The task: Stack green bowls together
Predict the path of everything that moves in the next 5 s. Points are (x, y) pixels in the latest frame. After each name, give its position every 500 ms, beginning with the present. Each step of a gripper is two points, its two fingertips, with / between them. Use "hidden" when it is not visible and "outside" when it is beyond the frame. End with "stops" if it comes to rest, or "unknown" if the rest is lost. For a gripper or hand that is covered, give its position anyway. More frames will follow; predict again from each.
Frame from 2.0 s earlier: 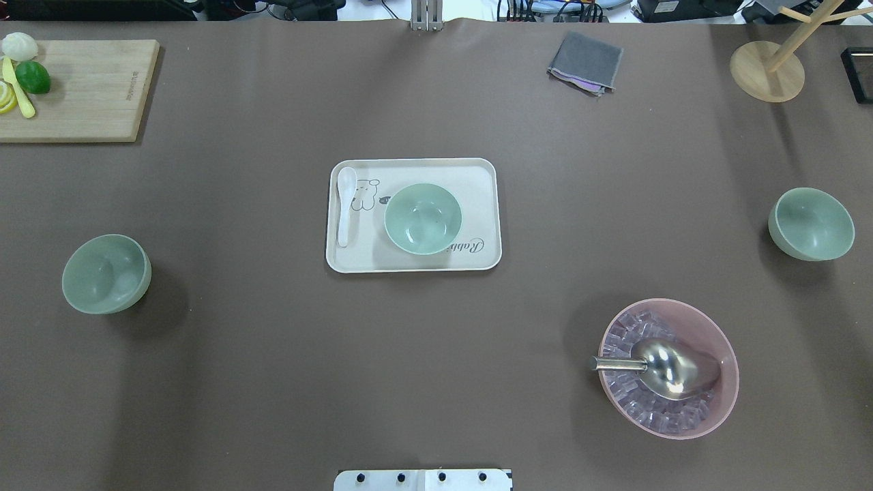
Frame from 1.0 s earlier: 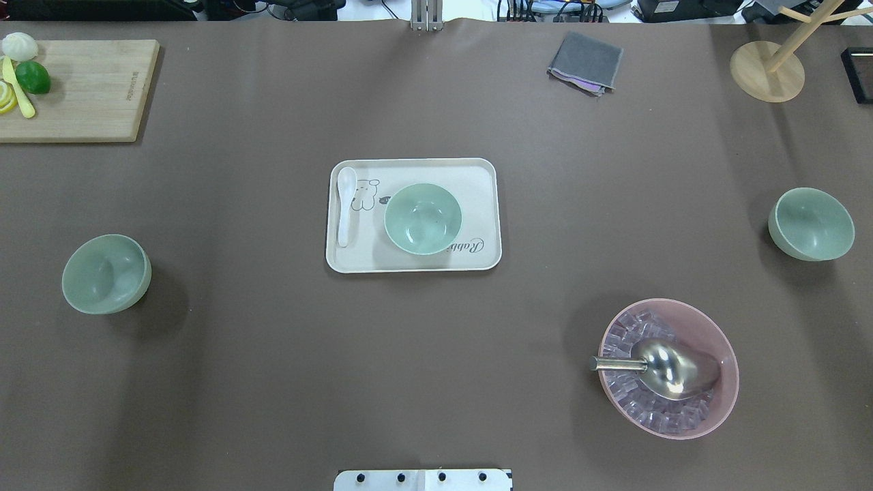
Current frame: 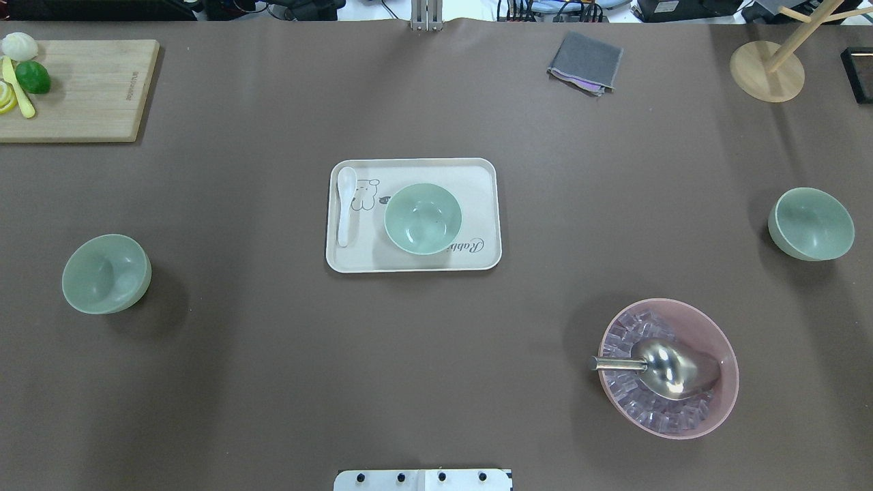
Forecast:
green bowl: (812, 224) (812, 224) (812, 224) (812, 224) (812, 224) (798, 213) (761, 200) (592, 184) (482, 185) (444, 206) (424, 217)
robot's left gripper: outside outside outside outside outside outside outside outside outside outside outside/(5, 268)
robot's right gripper: outside outside outside (853, 215)/outside (832, 213)/(870, 211) (827, 217)/(848, 216) (801, 198)/(803, 198) (625, 181)/(627, 181) (489, 208)/(491, 209) (462, 214)/(465, 216) (441, 197)/(465, 211)

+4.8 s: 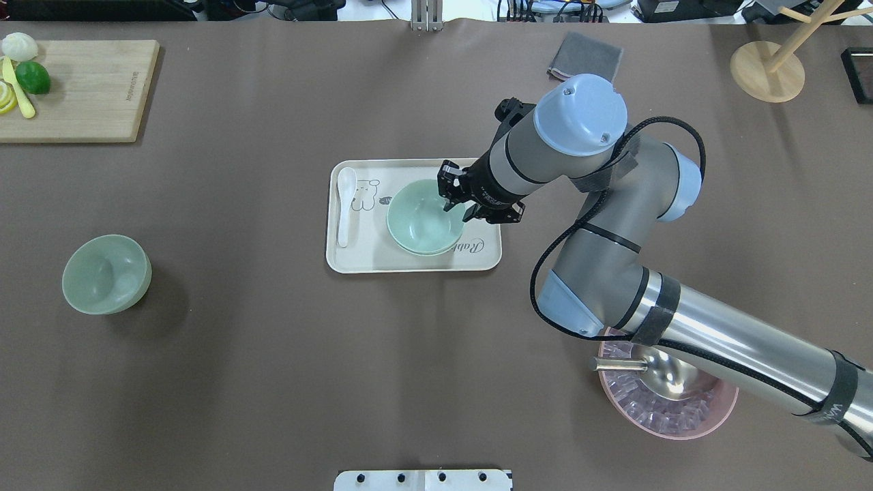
green bowl: (106, 274) (106, 274) (109, 273) (156, 250) (305, 237) (415, 248) (428, 233) (429, 211) stops
robot's left gripper: outside (13, 272)/(60, 270) (68, 278)/(98, 278) (119, 257)/(121, 257) (267, 247)/(269, 247) (379, 261)/(381, 260) (386, 244)/(388, 243) (395, 215)/(397, 214) (346, 189)/(376, 180) (179, 193)/(232, 180) outside
robot's right gripper: (449, 208)/(462, 215) (447, 170)/(486, 195) (493, 152)/(539, 184) (593, 144)/(639, 176) (700, 161)/(745, 189) (771, 191)/(818, 213) (807, 214)/(855, 233) (814, 219)/(862, 236) (813, 218)/(861, 235) (829, 222)/outside (870, 241)/outside

